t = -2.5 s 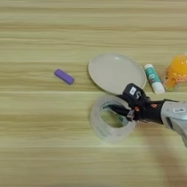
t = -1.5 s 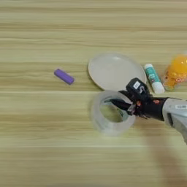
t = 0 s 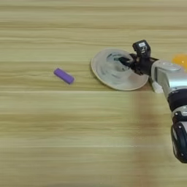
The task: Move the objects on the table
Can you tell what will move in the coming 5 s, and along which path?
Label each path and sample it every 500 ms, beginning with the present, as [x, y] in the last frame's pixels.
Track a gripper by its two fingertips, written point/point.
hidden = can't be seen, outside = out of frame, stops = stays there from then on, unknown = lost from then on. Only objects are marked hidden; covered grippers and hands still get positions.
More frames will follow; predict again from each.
black robot gripper: [118, 59]/[127, 54] [117, 58]/[126, 52] [114, 58]/[129, 50] [111, 54]/[134, 43] [112, 49]/[139, 37] [113, 48]/[140, 37] [113, 50]/[140, 39] [113, 54]/[138, 42] [116, 56]/[132, 49] [117, 59]/[127, 54] [114, 60]/[127, 54]

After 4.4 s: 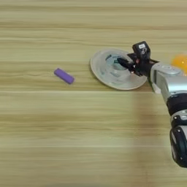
clear tape roll: [115, 67] [115, 67] [114, 68] [113, 64] [104, 78] [101, 76] [87, 89] [81, 104] [79, 108] [86, 96] [85, 96]
beige plate: [119, 69] [119, 69] [118, 69] [118, 70] [111, 77] [109, 81] [109, 81] [109, 81] [110, 80] [115, 74] [119, 72]
black robot gripper: [117, 59]/[127, 54] [115, 60]/[127, 54] [116, 59]/[126, 54] [116, 53]/[125, 49] [107, 69]/[115, 63] [103, 64]/[111, 58] [86, 75]/[93, 67] [78, 89]/[85, 81] [77, 94]/[84, 86] [84, 83]/[91, 76] [83, 83]/[90, 75]

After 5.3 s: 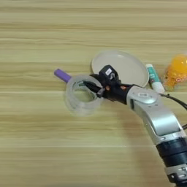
beige plate: [120, 71] [120, 71] [120, 71] [120, 71] [120, 71] [120, 71] [120, 72] [121, 76] [121, 80] [121, 81] [121, 82]
black robot gripper: [83, 82]/[89, 75] [82, 82]/[88, 75] [81, 75]/[92, 65] [85, 61]/[103, 47] [102, 52]/[126, 40] [106, 63]/[131, 52] [104, 74]/[129, 62] [103, 80]/[128, 68] [102, 87]/[127, 74] [102, 85]/[127, 72] [105, 68]/[129, 55]

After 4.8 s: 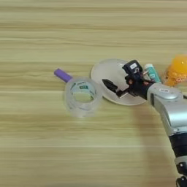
orange juice bottle: [179, 70] [179, 70] [179, 70] [179, 70] [179, 70] [179, 70] [179, 70] [179, 68] [176, 57] [158, 46] [132, 61]
black robot gripper: [102, 79]/[127, 66] [109, 51]/[133, 38] [136, 48]/[156, 38] [163, 45]/[178, 39] [170, 50]/[186, 46] [166, 56]/[186, 52] [166, 56]/[186, 53] [167, 55]/[186, 52] [164, 45]/[185, 41] [145, 34]/[168, 30] [118, 51]/[141, 44]

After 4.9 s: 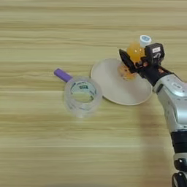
beige plate: [121, 82] [121, 82] [121, 82] [121, 82] [121, 82] [121, 82] [121, 82] [121, 82] [121, 82] [119, 81] [115, 77]
orange juice bottle: [134, 59] [125, 68] [125, 68] [126, 68] [126, 68] [126, 68] [126, 68] [126, 68] [126, 68] [124, 67] [120, 64]
black robot gripper: [120, 49]/[143, 43] [112, 58]/[135, 52] [111, 58]/[135, 51] [113, 53]/[142, 45] [130, 39]/[161, 31] [162, 44]/[180, 38] [172, 71]/[186, 66] [161, 90]/[185, 84] [151, 96]/[180, 90] [145, 95]/[172, 88] [141, 89]/[167, 83]

